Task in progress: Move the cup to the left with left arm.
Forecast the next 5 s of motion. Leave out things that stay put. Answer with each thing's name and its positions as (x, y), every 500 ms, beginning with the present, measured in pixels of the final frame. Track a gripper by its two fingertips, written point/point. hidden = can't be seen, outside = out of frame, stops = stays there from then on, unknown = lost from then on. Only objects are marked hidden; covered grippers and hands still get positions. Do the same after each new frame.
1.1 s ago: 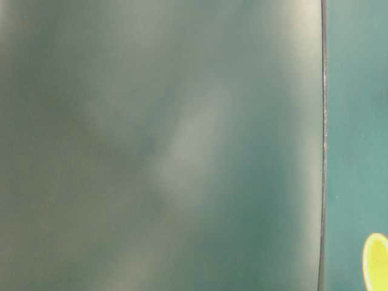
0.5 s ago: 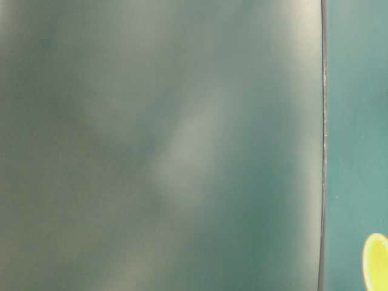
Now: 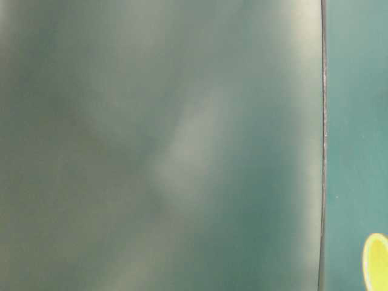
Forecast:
yellow cup: (381, 267) (381, 267) (381, 267) (381, 264) (381, 257) (381, 253) (381, 256) hidden hidden hidden hidden
black robot gripper: outside outside outside outside (386, 261)/(387, 288) (386, 250)/(387, 287) (386, 256)/(387, 290) outside outside outside outside

